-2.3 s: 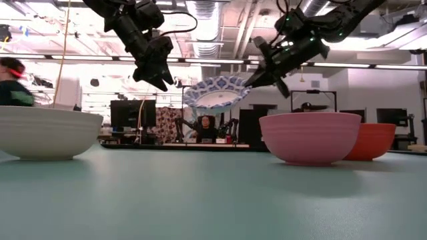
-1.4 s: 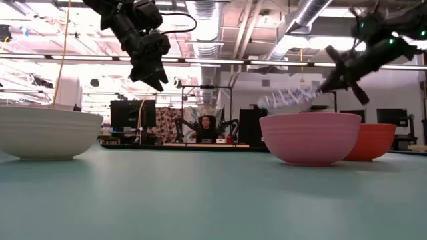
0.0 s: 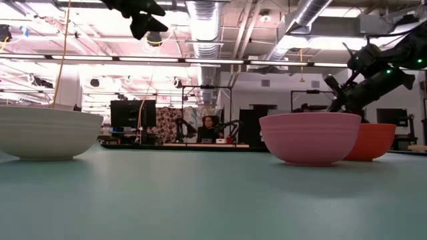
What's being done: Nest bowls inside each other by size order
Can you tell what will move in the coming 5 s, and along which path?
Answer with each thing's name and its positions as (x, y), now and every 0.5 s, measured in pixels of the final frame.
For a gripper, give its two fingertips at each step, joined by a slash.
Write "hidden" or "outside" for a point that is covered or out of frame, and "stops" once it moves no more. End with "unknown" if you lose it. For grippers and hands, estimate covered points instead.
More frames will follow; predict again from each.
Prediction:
robot's left gripper: (167, 28)/(165, 14) (165, 26)/(163, 11) (165, 26)/(163, 11) (165, 26)/(163, 11) (163, 29)/(162, 15) (163, 29)/(162, 15) (161, 32)/(159, 18) (158, 35)/(156, 21) (154, 37)/(152, 23) (152, 40)/(151, 26) (152, 41)/(151, 27)
robot's right gripper: (318, 122)/(318, 122) (318, 121)/(318, 121) (325, 127)/(325, 127) (328, 132)/(328, 132) (327, 131)/(330, 135) (321, 124)/(329, 133) (321, 124)/(330, 134) (329, 129)/(340, 136) (325, 112)/(335, 118) (354, 120)/(364, 124) (359, 123)/(372, 124)

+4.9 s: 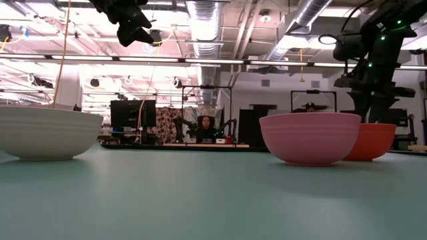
red bowl: (363, 141) (363, 141) (361, 141) (353, 137) (328, 113) (300, 105) hidden hidden hidden hidden hidden
robot's right gripper: (358, 122)/(370, 124) (367, 131)/(381, 132) (369, 134)/(379, 134) (376, 145)/(377, 145) (350, 113)/(350, 113) (317, 103)/(317, 104) (311, 120)/(312, 120) (317, 132)/(317, 132) (317, 141)/(319, 141) (317, 141)/(320, 141) (313, 139)/(316, 139)

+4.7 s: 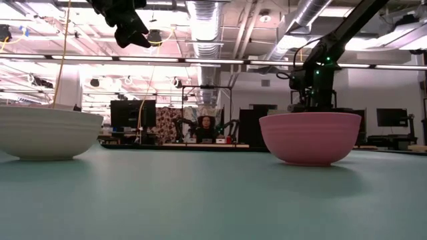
pink bowl: (310, 137) (310, 137) (310, 137) (310, 137) (310, 137) (311, 135) (313, 132) (311, 129) (297, 126) (283, 122) (270, 114)
robot's left gripper: (149, 45)/(148, 33) (149, 45)/(148, 33) (148, 46)/(146, 34) (148, 46)/(146, 34) (147, 47)/(146, 34) (146, 48)/(145, 35) (146, 48)/(145, 35) (146, 48)/(145, 35) (147, 50)/(146, 38) (151, 68)/(149, 55) (157, 80)/(154, 68)
robot's right gripper: (317, 141)/(320, 141) (308, 133)/(314, 133) (300, 111)/(312, 113) (308, 85)/(319, 89) (303, 72)/(313, 76) (331, 106)/(341, 107) (321, 132)/(332, 134) (326, 151)/(332, 153) (317, 148)/(318, 148) (294, 140)/(295, 140) (282, 132)/(282, 133)

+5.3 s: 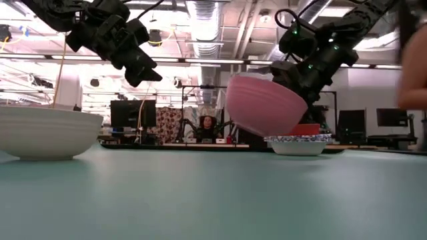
pink bowl: (264, 106) (254, 85) (268, 90) (280, 97) (289, 113) (295, 127) (295, 129) stops
robot's left gripper: (162, 76)/(158, 64) (158, 86)/(152, 75) (157, 89)/(151, 78) (158, 88)/(152, 77) (157, 90)/(152, 78) (158, 92)/(154, 81) (158, 92)/(154, 81) (158, 92)/(154, 81) (154, 88)/(150, 79) (120, 91)/(115, 84) (105, 101)/(96, 100)
robot's right gripper: (274, 125)/(274, 125) (262, 101)/(262, 102) (274, 94)/(275, 94) (290, 103)/(291, 104) (299, 123)/(299, 124) (310, 127)/(311, 128) (310, 136)/(314, 136) (307, 125)/(310, 126) (300, 91)/(308, 94) (312, 76)/(320, 80) (309, 74)/(316, 78)

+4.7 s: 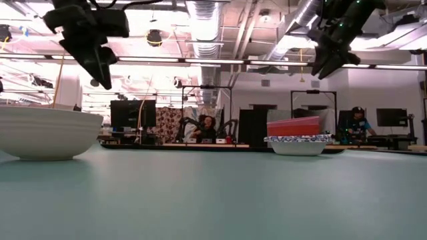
ribbed white bowl: (43, 132) (43, 132) (43, 132) (85, 133) (156, 116) (199, 98) (211, 83) (215, 72) (220, 61) (222, 57) (224, 58)
robot's left gripper: (111, 87)/(103, 80) (100, 114)/(89, 115) (89, 139)/(77, 140) (94, 142)/(94, 142) (161, 117)/(161, 117) (186, 107)/(186, 107) (198, 91)/(198, 91) (202, 78)/(202, 78) (206, 68)/(206, 68) (210, 63)/(210, 63) (211, 62)/(211, 62)
robot's right gripper: (312, 75)/(319, 79) (309, 74)/(316, 78) (310, 74)/(316, 78) (311, 75)/(318, 78) (302, 83)/(309, 87) (261, 80)/(268, 86) (248, 73)/(257, 74) (248, 53)/(258, 53) (243, 41)/(253, 41) (244, 46)/(253, 46) (244, 58)/(252, 58)

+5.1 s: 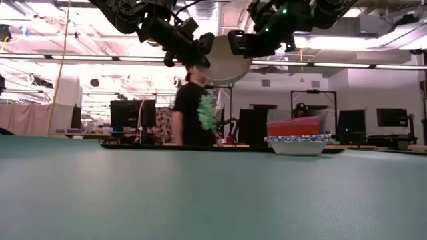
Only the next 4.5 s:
ribbed white bowl: (225, 59) (229, 64) (230, 75) (253, 68) (287, 61) (291, 78) (288, 97) (290, 111) (292, 116) (292, 119)
robot's left gripper: (211, 62)/(211, 62) (212, 66)/(218, 65) (205, 73)/(214, 73) (193, 62)/(200, 63) (185, 55)/(190, 53) (180, 64)/(183, 61) (178, 66)/(181, 63) (172, 74)/(175, 71) (173, 80)/(176, 78) (173, 80)/(176, 78)
robot's right gripper: (246, 60)/(252, 60) (251, 62)/(251, 62) (249, 74)/(249, 74) (266, 72)/(266, 72) (301, 66)/(301, 66) (306, 85)/(306, 86) (302, 99)/(302, 99) (306, 115)/(306, 115) (312, 124)/(312, 124) (311, 126)/(312, 127)

